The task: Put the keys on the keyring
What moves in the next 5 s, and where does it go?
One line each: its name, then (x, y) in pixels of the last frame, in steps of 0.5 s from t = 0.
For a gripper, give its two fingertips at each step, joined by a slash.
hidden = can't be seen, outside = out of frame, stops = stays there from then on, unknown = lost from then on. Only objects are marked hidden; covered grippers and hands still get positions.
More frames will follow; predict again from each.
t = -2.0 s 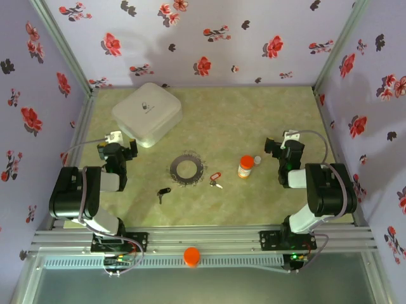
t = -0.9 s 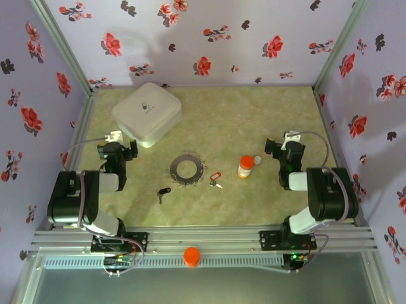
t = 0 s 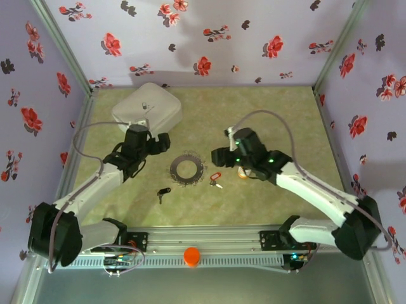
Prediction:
robot's left gripper: (143, 141)/(165, 137) (155, 169)/(171, 167) (167, 173)/(178, 171) (173, 173)/(177, 173) (179, 178)/(190, 177) (167, 170)/(180, 174) (173, 162)/(183, 165) (175, 161)/(187, 159) (177, 170)/(185, 166) (176, 175)/(181, 172) (177, 175)/(179, 174)
robot's right gripper: (215, 154)/(228, 151) (201, 165)/(213, 163) (200, 165)/(212, 163) (201, 165)/(214, 163) (201, 165)/(215, 163) (201, 164)/(215, 163) (203, 164)/(217, 163) (205, 165)/(220, 163) (210, 163)/(225, 162) stops

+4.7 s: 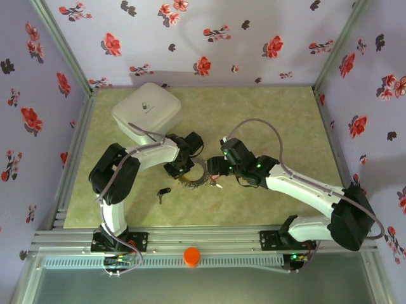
metal keyring disc with small rings: (193, 172) (194, 163) (196, 155) (197, 147) (202, 161) (206, 175) (204, 181) (203, 182) (203, 184) (203, 187) (202, 190)
robot's left gripper: (177, 175)/(181, 172) (176, 175)/(177, 175) (179, 155)/(179, 155) (190, 137)/(190, 137) (206, 160)/(206, 160) (207, 170)/(207, 170) (207, 171)/(207, 171) (207, 170)/(207, 171) (203, 181)/(203, 181) stops
robot's right gripper: (211, 164)/(226, 162) (212, 163)/(227, 162) (222, 159)/(236, 158) (234, 148)/(250, 148) (227, 155)/(239, 146) (213, 178)/(215, 170) (207, 173)/(208, 171) (208, 171)/(208, 171) (207, 183)/(209, 173) (205, 189)/(206, 182) (203, 187)/(204, 182)

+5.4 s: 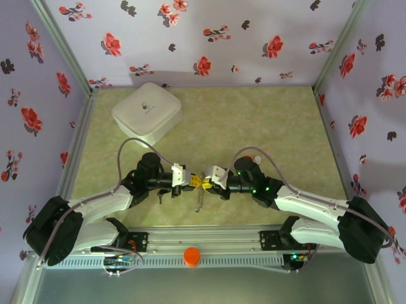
robot's right gripper: (203, 185)/(203, 183) (203, 184)/(203, 184) (202, 184)/(202, 184) (201, 185)/(201, 185) (202, 189)/(203, 181) (201, 184)/(201, 182) (200, 184)/(201, 184) (202, 183)/(202, 183) (202, 186)/(203, 178) (208, 187)/(211, 179) (204, 195)/(209, 187)

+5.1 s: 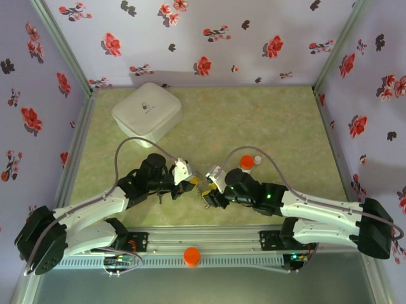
metal keyring disc with small rings: (203, 189) (202, 190) (200, 190) (200, 191) (201, 192) (203, 194) (203, 193) (198, 195) (197, 195) (202, 193) (202, 193)
robot's right gripper: (204, 194)/(210, 186) (202, 195)/(205, 190) (199, 198)/(204, 189) (215, 187)/(220, 177) (209, 190)/(212, 182) (204, 186)/(205, 185) (204, 182)/(204, 182) (201, 187)/(202, 186) (204, 190)/(205, 184) (203, 186)/(204, 181) (203, 184)/(203, 184)

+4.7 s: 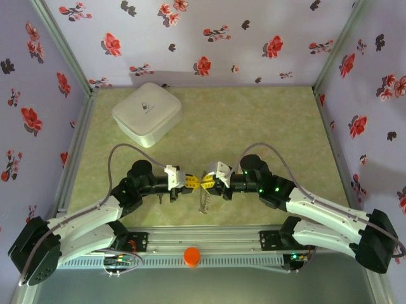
metal keyring disc with small rings: (204, 192) (200, 193) (197, 194) (197, 194) (198, 195) (198, 196) (194, 185) (188, 173) (178, 168) (176, 171) (176, 170)
robot's left gripper: (201, 184)/(201, 184) (200, 179)/(200, 185) (197, 182)/(197, 189) (199, 187)/(199, 188) (199, 185)/(199, 192) (198, 187)/(198, 187) (193, 171)/(193, 171) (182, 159)/(182, 159) (175, 157)/(175, 157) stops
robot's right gripper: (202, 185)/(203, 182) (204, 185)/(204, 184) (203, 186)/(203, 186) (201, 188)/(201, 187) (201, 187)/(201, 187) (201, 188)/(201, 187) (208, 172)/(213, 164) (207, 175)/(215, 172) (205, 184)/(213, 182) (206, 181)/(214, 178) (208, 182)/(213, 180)

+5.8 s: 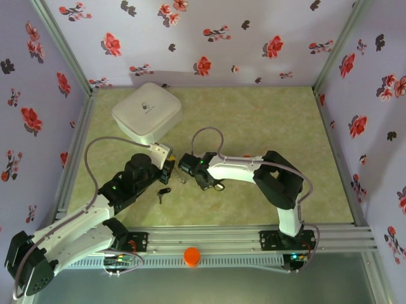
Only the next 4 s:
metal keyring disc with small rings: (174, 170) (175, 171) (175, 171) (174, 172) (178, 172) (190, 181) (196, 185) (201, 187) (202, 190)
robot's left gripper: (173, 157)/(173, 157) (173, 158)/(173, 158) (173, 158)/(173, 158) (174, 158)/(174, 158) (175, 159)/(175, 159) (187, 168)/(187, 168) (200, 174)/(200, 174) (202, 178)/(202, 178) (202, 179)/(202, 179)
robot's right gripper: (212, 180)/(214, 179) (213, 179)/(213, 179) (212, 179)/(214, 178) (213, 179)/(213, 179) (214, 168)/(214, 168) (217, 164)/(217, 164) (213, 173)/(213, 172) (208, 177)/(208, 177) (205, 177)/(205, 177)

